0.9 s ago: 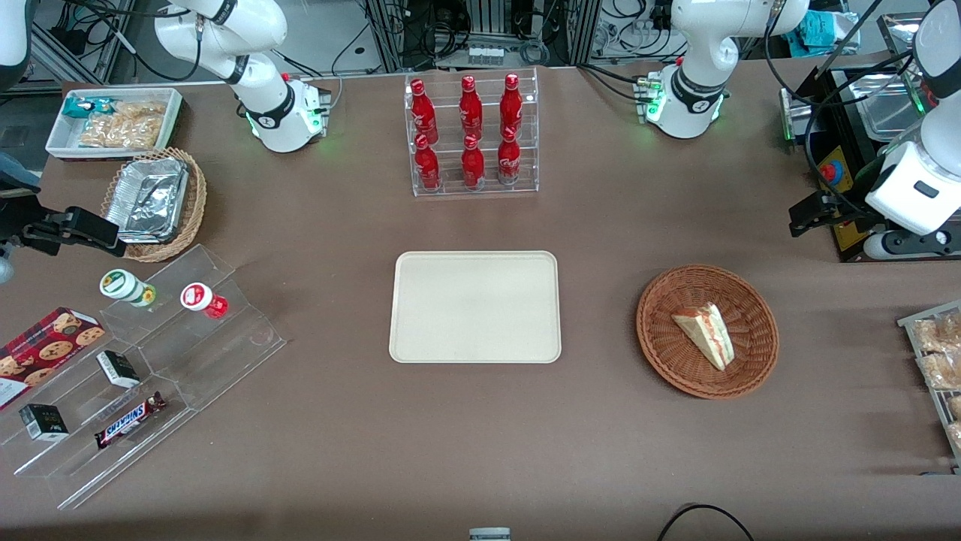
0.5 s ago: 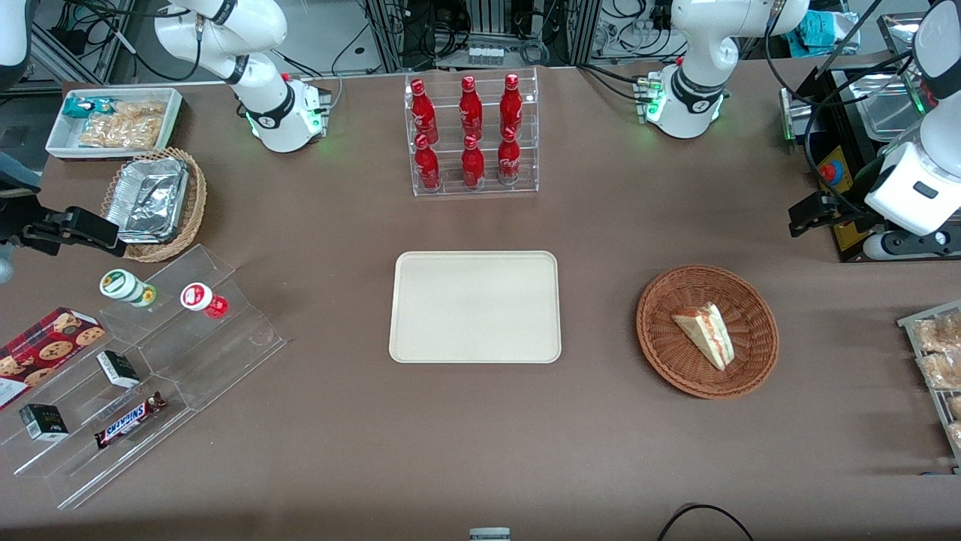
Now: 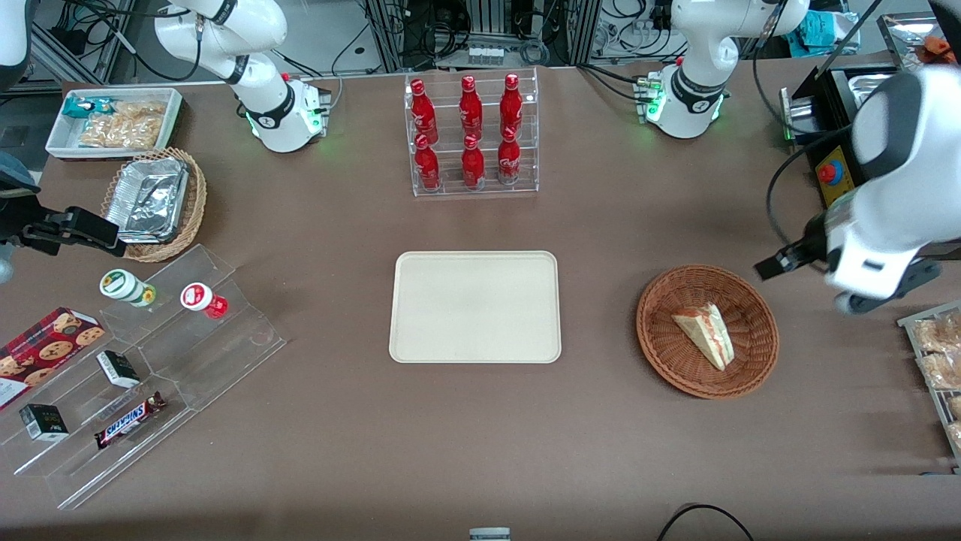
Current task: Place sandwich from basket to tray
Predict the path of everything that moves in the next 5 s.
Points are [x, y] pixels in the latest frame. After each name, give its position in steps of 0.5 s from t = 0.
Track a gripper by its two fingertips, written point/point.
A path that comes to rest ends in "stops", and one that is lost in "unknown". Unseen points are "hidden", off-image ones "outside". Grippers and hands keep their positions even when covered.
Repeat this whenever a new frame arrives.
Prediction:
triangular sandwich: [706, 334] [706, 334] [706, 334] [706, 334] [674, 335] [560, 319] [490, 311] [479, 308] stops
gripper: [760, 271]/[807, 247] [711, 329]/[744, 300] [696, 336]/[726, 308] [693, 333]/[712, 315] [683, 328]/[693, 321] [548, 305]/[562, 301] [475, 297]/[489, 295] [474, 297]/[488, 296] [461, 297]/[496, 294] [528, 285]/[577, 281] [653, 262]/[706, 258]

